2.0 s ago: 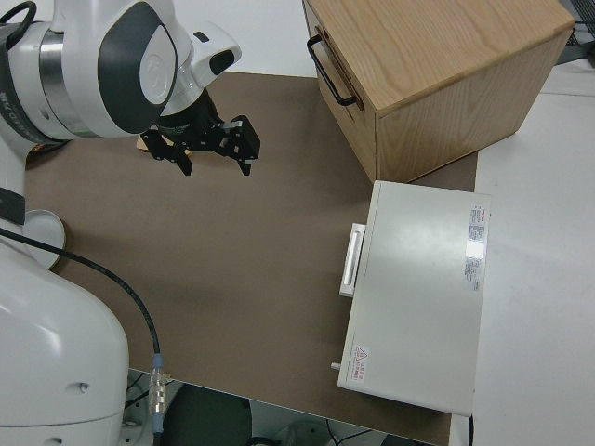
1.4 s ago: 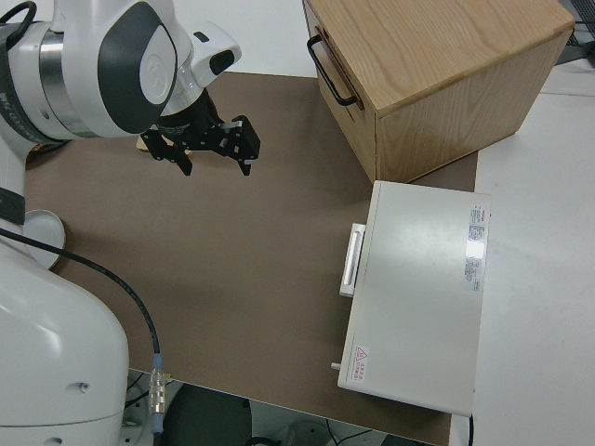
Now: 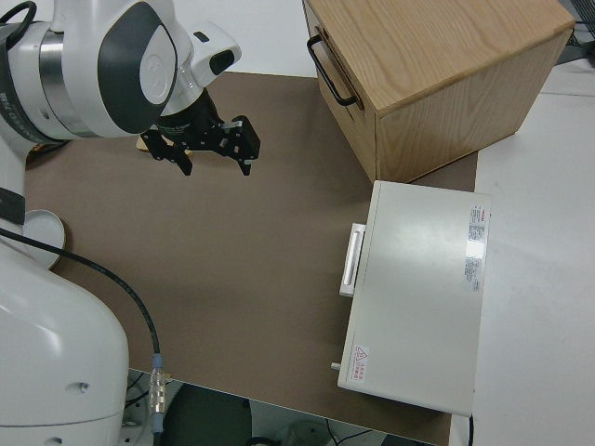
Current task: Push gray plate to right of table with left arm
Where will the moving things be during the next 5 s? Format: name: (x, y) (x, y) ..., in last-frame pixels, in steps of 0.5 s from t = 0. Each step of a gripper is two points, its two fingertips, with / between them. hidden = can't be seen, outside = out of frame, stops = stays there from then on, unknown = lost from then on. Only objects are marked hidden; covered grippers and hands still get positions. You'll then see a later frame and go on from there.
gray plate: (33, 242) (33, 242) (33, 242) (33, 242) (33, 242) (33, 242) (33, 242) (34, 243) (47, 244) (59, 245) (76, 247)
left gripper: outside outside outside outside outside outside outside (7, 233)/(6, 238) (19, 235)/(17, 240) (30, 236)/(29, 241) (48, 239)/(46, 245)

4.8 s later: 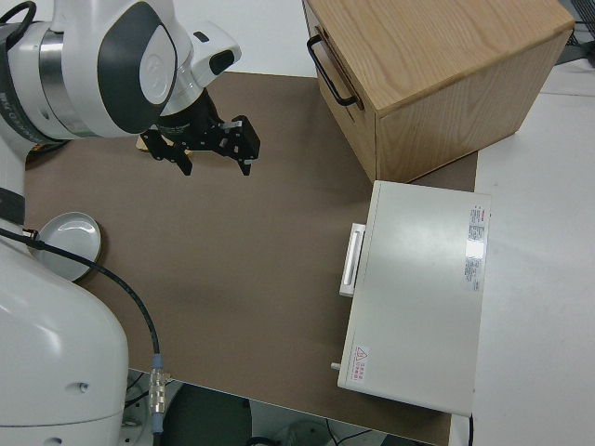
gray plate: (67, 246) (89, 249) (122, 253) (158, 259) (193, 264) (214, 265) (227, 265) stops
left gripper: (37, 237)/(35, 242) (64, 243)/(62, 249) (96, 250)/(93, 255) (129, 256)/(126, 261) (162, 263)/(159, 268) (181, 266)/(178, 270) (194, 267)/(191, 271) (187, 263)/(183, 268) (159, 255)/(156, 260) (132, 247)/(128, 253) (115, 242)/(112, 248)

